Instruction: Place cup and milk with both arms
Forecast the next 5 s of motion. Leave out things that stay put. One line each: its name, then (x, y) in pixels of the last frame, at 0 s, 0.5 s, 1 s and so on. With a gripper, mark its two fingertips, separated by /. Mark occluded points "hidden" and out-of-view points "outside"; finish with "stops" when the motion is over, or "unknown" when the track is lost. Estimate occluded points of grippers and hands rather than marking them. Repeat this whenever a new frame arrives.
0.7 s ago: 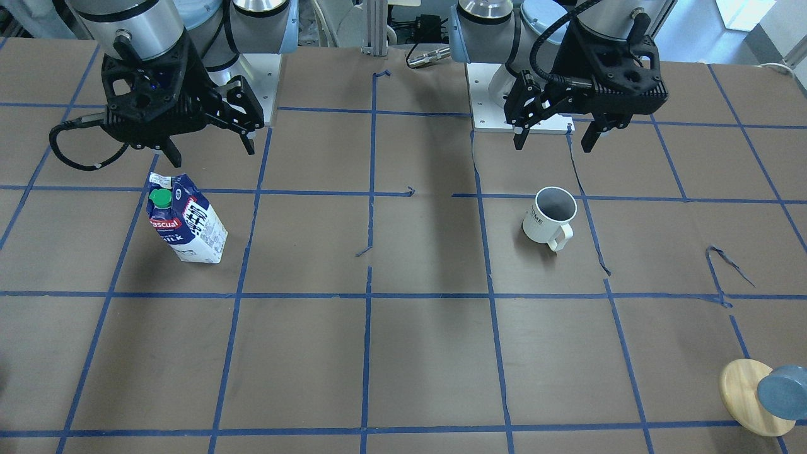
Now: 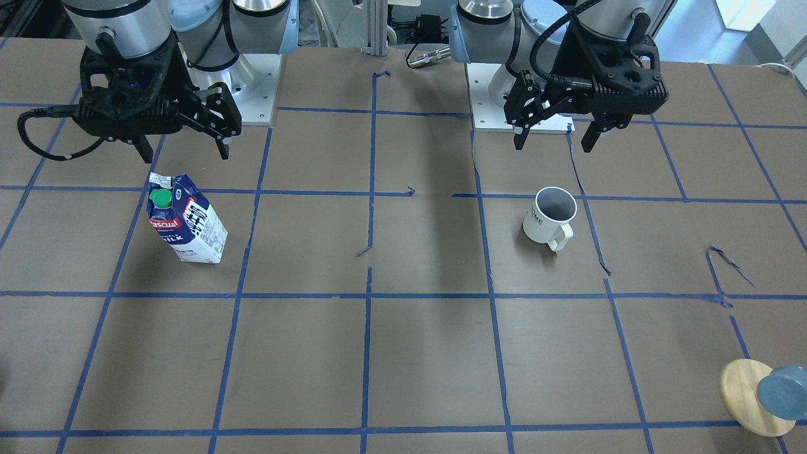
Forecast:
robot's left gripper: (582, 148)/(521, 147) (582, 149)/(520, 147) (581, 149)/(520, 147) (581, 149)/(520, 148) (578, 153)/(518, 152) (574, 173)/(522, 173) (572, 188)/(528, 189) (563, 192)/(522, 195) (555, 200)/(519, 203) (543, 209)/(525, 211) (539, 214)/(536, 215)
robot's right gripper: (225, 157)/(155, 160) (222, 164)/(153, 166) (223, 168)/(154, 169) (224, 169)/(156, 170) (224, 170)/(156, 171) (204, 175)/(143, 173) (190, 194)/(135, 192) (182, 205)/(131, 202) (191, 211)/(145, 206) (187, 213)/(160, 210) (178, 214)/(156, 212)

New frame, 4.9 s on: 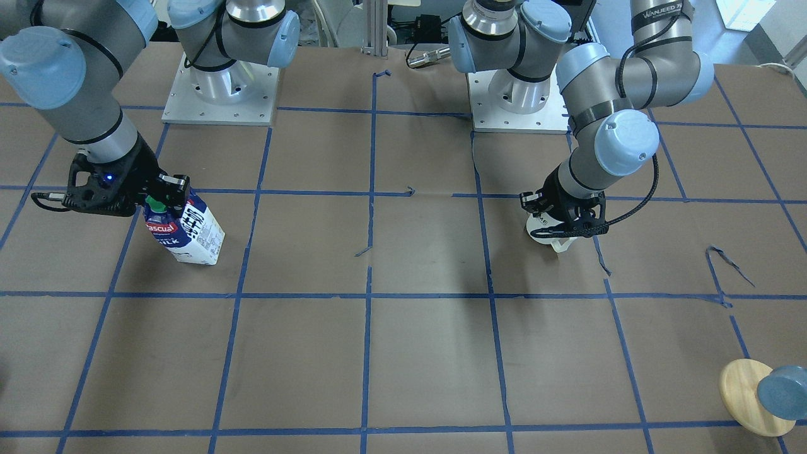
blue and white milk carton: (184, 224) (181, 224) (178, 224) (191, 239) (212, 260) (234, 278) (272, 270) (308, 262) (314, 262) (319, 261) (325, 261)
white mug: (550, 217) (508, 224) (466, 231) (432, 243) (401, 258) (373, 271) stops
robot's left gripper: (537, 213)/(535, 213) (520, 229)/(518, 229) (454, 233)/(452, 234) (401, 236)/(399, 238) (361, 263)/(359, 264) (359, 268)/(346, 274) (398, 256)/(350, 269) (456, 182)/(402, 182) (527, 130)/(470, 124) (577, 152)/(516, 145) (588, 159)/(526, 157)
robot's right gripper: (180, 214)/(158, 212) (177, 208)/(156, 206) (174, 204)/(157, 203) (175, 212)/(156, 212) (193, 257)/(173, 259) (233, 256)/(214, 258) (275, 239)/(257, 241) (311, 243)/(294, 245) (324, 247)/(307, 248) stops

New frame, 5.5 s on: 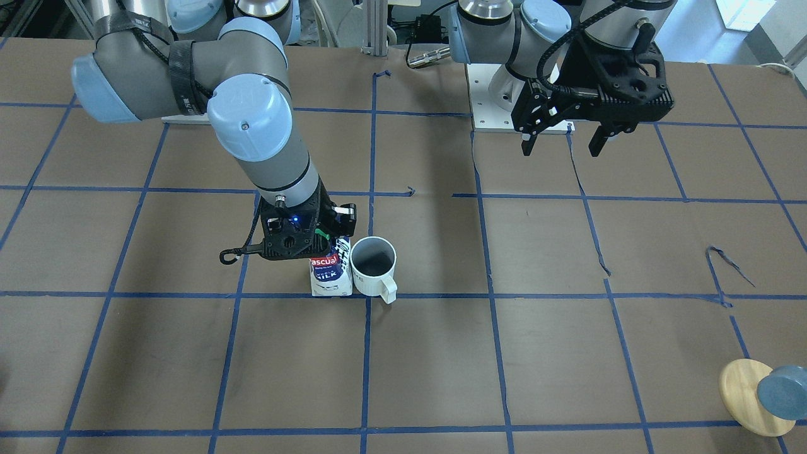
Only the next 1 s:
robot's right gripper: (334, 243)/(317, 244) (344, 245)/(298, 249) (286, 250)/(221, 256)

